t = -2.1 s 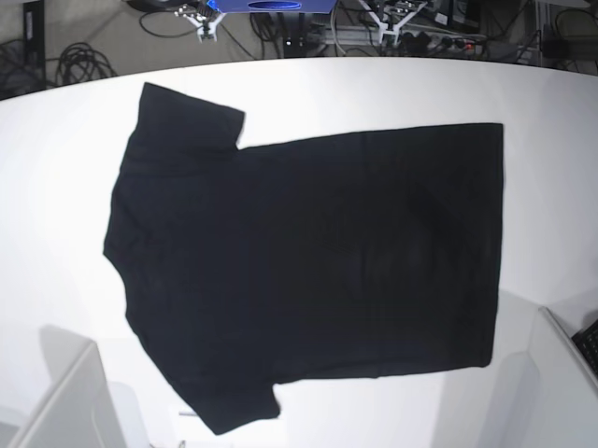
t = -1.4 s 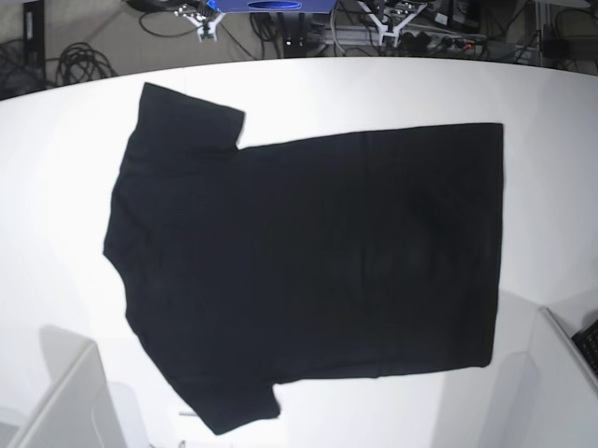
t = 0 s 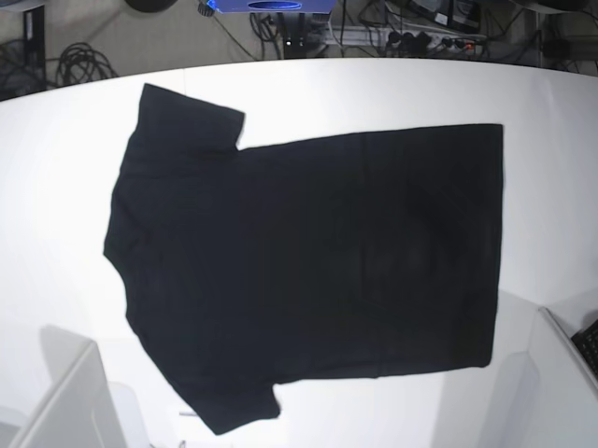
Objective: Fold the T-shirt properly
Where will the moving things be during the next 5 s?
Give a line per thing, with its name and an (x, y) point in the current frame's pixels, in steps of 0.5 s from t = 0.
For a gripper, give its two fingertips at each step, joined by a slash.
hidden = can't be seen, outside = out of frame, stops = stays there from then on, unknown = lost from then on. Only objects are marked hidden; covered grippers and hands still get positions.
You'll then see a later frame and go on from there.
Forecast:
black T-shirt: (303, 259) (303, 259) (303, 259) (303, 259) (303, 259) (303, 259) (303, 259) (303, 259) (304, 259) (305, 255) (309, 238)
robot's left gripper: outside outside (462, 4)/(462, 4) (467, 38)/(467, 38) (519, 100)/(519, 100) (534, 134)/(504, 138) (533, 133)/(501, 145) (532, 131)/(503, 146) (509, 139)/(482, 156) (486, 147)/(480, 151) (486, 144)/(486, 144)
robot's right gripper: outside outside (174, 0)/(174, 0) (135, 56)/(135, 56) (131, 117)/(131, 117) (123, 146)/(107, 133) (116, 138)/(106, 123) (156, 137)/(143, 125) (151, 126)/(150, 126) (151, 126)/(151, 126) (152, 115)/(152, 114)

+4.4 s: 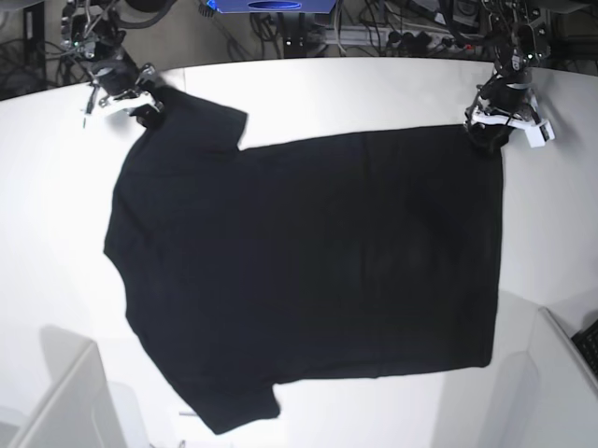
black T-shirt: (304, 259) (308, 241) (313, 224) (315, 220) (315, 224) (317, 235) (318, 247) (318, 254) (318, 262) stops
robot's left gripper: (490, 146)/(477, 154) (485, 147)/(484, 147) (496, 119)/(495, 119) (500, 124)/(499, 125) (493, 150)/(492, 150) (501, 177)/(500, 177) (498, 185)/(497, 186) (503, 195)/(503, 195) (524, 207)/(523, 207) (524, 218)/(523, 219) (527, 217)/(522, 222)
robot's right gripper: (151, 126)/(151, 126) (152, 121)/(152, 120) (155, 93)/(155, 92) (153, 107)/(152, 107) (156, 154)/(155, 154) (158, 200)/(158, 199) (158, 223)/(157, 222) (160, 245)/(160, 245) (177, 262)/(176, 261) (177, 266)/(177, 266) (174, 264)/(171, 260)

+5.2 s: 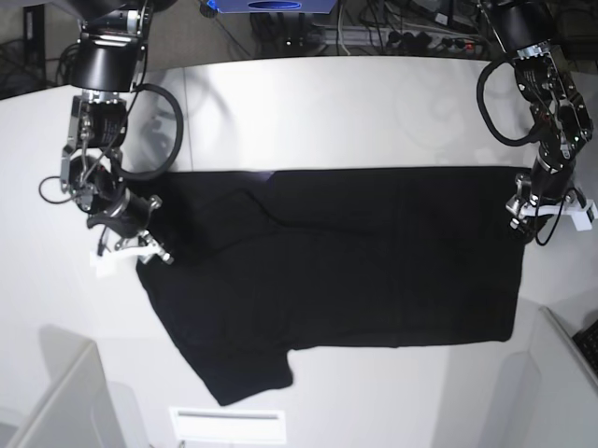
black T-shirt: (319, 266) (319, 266) (319, 266) (319, 266) (319, 266) (318, 254) (316, 235) (313, 204) (314, 193) (317, 188) (319, 185)
robot's left gripper: (537, 223)/(519, 243) (574, 194)/(557, 223) (553, 150)/(539, 180) (536, 170)/(523, 199) (524, 182)/(522, 187) (524, 177)/(523, 179) (525, 156)/(524, 157) (524, 127)/(522, 129) (514, 109)/(513, 111) (529, 107)/(528, 108) (528, 107)/(527, 108)
robot's right gripper: (174, 268)/(165, 256) (114, 222)/(107, 207) (131, 190)/(122, 166) (130, 201)/(123, 177) (130, 202)/(123, 181) (127, 180)/(127, 178) (126, 149)/(126, 148) (107, 118)/(106, 117) (114, 114)/(114, 113) (113, 107)/(112, 105) (113, 108)/(112, 105)

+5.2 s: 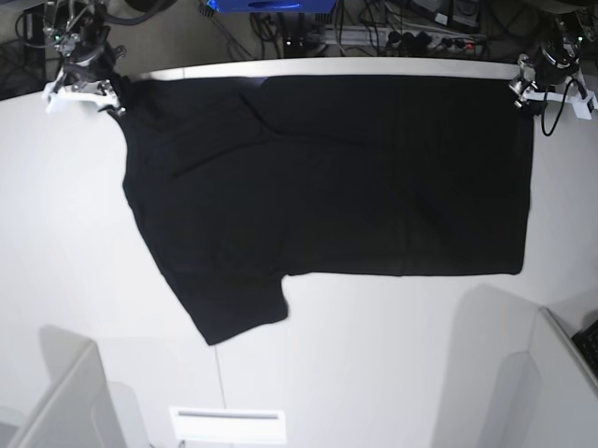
robot's left gripper: (539, 98)/(520, 118) outside/(579, 194) (591, 234)/(558, 261) (596, 234)/(565, 262) outside/(570, 248) (576, 234)/(541, 265) (537, 262)/(500, 289) (534, 262)/(495, 286) (524, 268)/(507, 277) (516, 274)/(515, 275) (504, 273)/(502, 274)
robot's right gripper: (113, 115)/(106, 99) (80, 205)/(72, 188) (113, 293)/(100, 275) (157, 318)/(133, 301) (188, 311)/(160, 300) (183, 302)/(176, 299) (180, 299)/(180, 299) (180, 299)/(179, 299) (180, 299)/(179, 299) (180, 298)/(179, 298) (171, 298)/(170, 298)

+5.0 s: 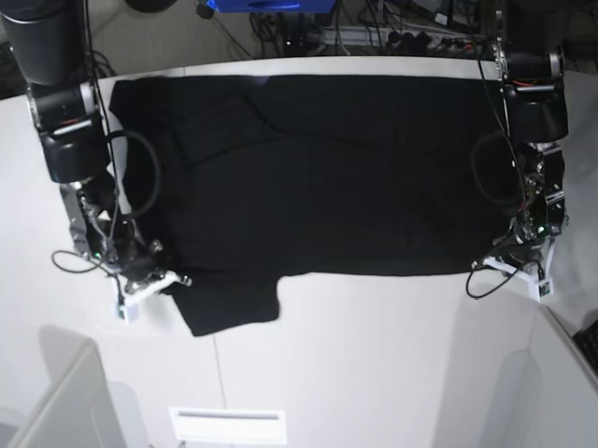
black T-shirt: (318, 183) (317, 182) (315, 179) (315, 175) (315, 169) (316, 158) (318, 153) (320, 146) (321, 139) (323, 135) (323, 134)
robot's left gripper: (504, 273)/(502, 274) (491, 267)/(490, 268) (490, 259)/(488, 260) (512, 255)/(511, 256) (524, 245)/(522, 246) (537, 238)/(536, 239) (538, 219)/(537, 220) (542, 215)/(541, 216) (538, 203)/(537, 203) (538, 182)/(536, 183) (539, 168)/(538, 168)
robot's right gripper: (171, 298)/(170, 298) (164, 295)/(163, 295) (155, 286)/(154, 285) (147, 281)/(146, 280) (143, 265)/(143, 265) (144, 261)/(144, 260) (148, 247)/(147, 247) (142, 224)/(141, 224) (125, 206)/(124, 206) (136, 173)/(136, 172) (139, 156)/(138, 156)

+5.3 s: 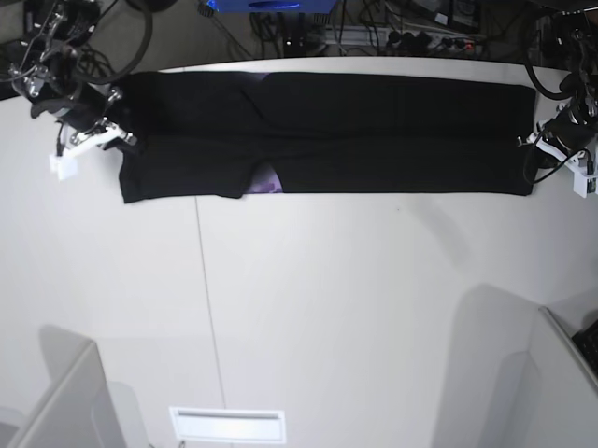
black T-shirt: (323, 133) (323, 133) (323, 133) (323, 133) (324, 145) (322, 179) (320, 196) stops
robot's left gripper: (538, 166)/(537, 167) (537, 154)/(536, 154) (556, 150)/(518, 155) (519, 152)/(517, 152) (509, 148)/(509, 148) (502, 193)/(502, 193) (509, 232)/(508, 232) (573, 198)/(560, 206) (543, 190)/(508, 208) (509, 209)/(497, 216) (533, 208)/(531, 209)
robot's right gripper: (135, 156)/(134, 156) (139, 146)/(138, 145) (140, 150)/(127, 138) (163, 161)/(163, 161) (157, 154)/(157, 154) (156, 204)/(156, 204) (145, 248)/(145, 248) (153, 223)/(153, 223) (161, 216)/(161, 216) (176, 212)/(176, 212) (176, 211)/(175, 211)

